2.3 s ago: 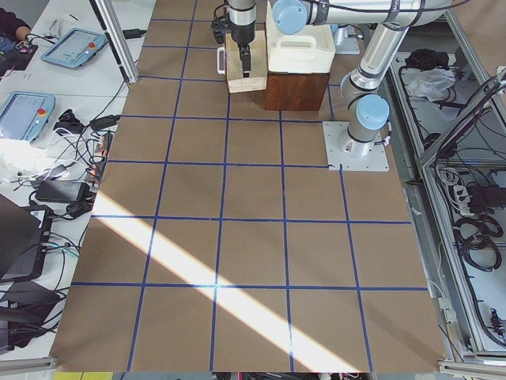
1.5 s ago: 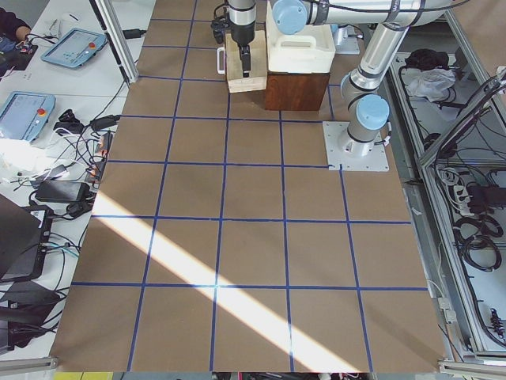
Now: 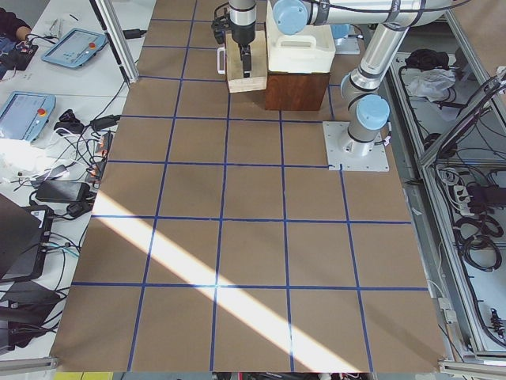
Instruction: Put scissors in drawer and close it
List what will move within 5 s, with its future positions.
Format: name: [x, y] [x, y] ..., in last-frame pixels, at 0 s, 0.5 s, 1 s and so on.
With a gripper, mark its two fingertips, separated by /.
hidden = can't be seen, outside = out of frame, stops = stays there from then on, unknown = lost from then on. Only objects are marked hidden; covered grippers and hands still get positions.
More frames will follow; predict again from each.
orange-handled scissors: hidden hidden [238, 49] [241, 51] [245, 53] [248, 57] [248, 60] stops
left gripper: [247, 78]/[247, 73] [247, 78]/[247, 73] [247, 78]/[247, 73] [247, 77]/[247, 73] [247, 77]/[247, 72] [247, 77]/[247, 72] [247, 77]/[247, 72] [247, 77]/[247, 72] [242, 79]/[242, 74] [236, 81]/[236, 76] [225, 81]/[225, 76]
right gripper: outside outside [235, 47]/[242, 47] [238, 49]/[245, 49] [241, 51]/[249, 51] [244, 54]/[252, 54] [242, 58]/[254, 59] [236, 61]/[258, 61] outside outside outside

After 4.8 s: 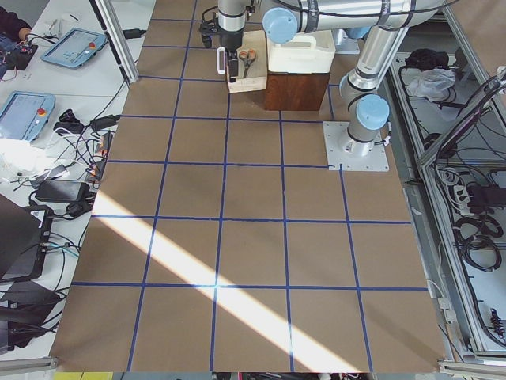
orange-handled scissors: [247, 62] [247, 62] [247, 62] [247, 62] [247, 62] [247, 62] [247, 62] [250, 61] [255, 61] [260, 60] [264, 60]
wooden drawer with white handle: [245, 62] [245, 62] [245, 62] [245, 62] [245, 62] [245, 62] [245, 62] [249, 61] [253, 60] [258, 59] [263, 59]
left gripper: [232, 82]/[232, 78] [215, 79]/[215, 74] [203, 77]/[203, 72] [199, 77]/[199, 72] [204, 78]/[204, 73] [212, 79]/[212, 74] [217, 77]/[217, 73] [222, 76]/[222, 72] [227, 74]/[227, 70] [232, 73]/[232, 69] [238, 72]/[238, 68]

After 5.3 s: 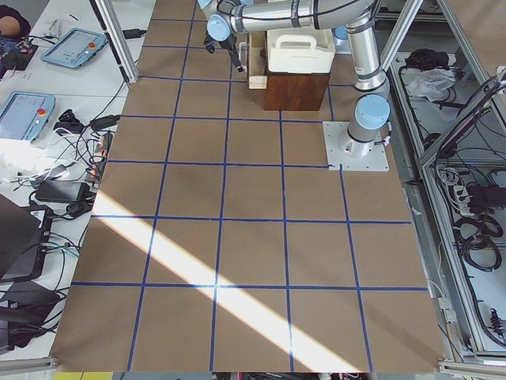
wooden drawer with white handle: [266, 59] [270, 58] [273, 58] [275, 58] [276, 58] [276, 58] [279, 58] [281, 58] stops
left gripper: [241, 72]/[241, 68] [246, 71]/[246, 67] [248, 71]/[248, 67] [248, 72]/[248, 68] [248, 72]/[248, 68] [252, 71]/[252, 67] [253, 70]/[253, 66] [255, 69]/[255, 65] [255, 68]/[255, 64] [230, 66]/[230, 62] [210, 65]/[210, 60]

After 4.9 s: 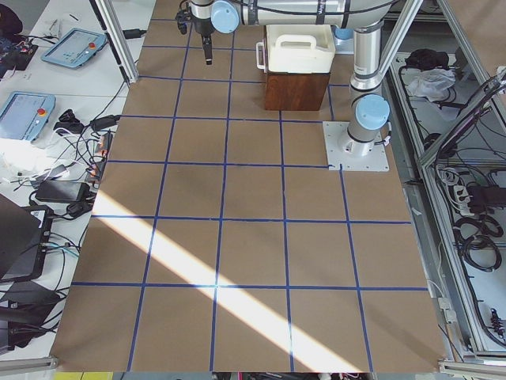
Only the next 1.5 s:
left gripper: [209, 65]/[209, 60] [217, 67]/[217, 62] [225, 68]/[225, 64] [232, 70]/[232, 65]

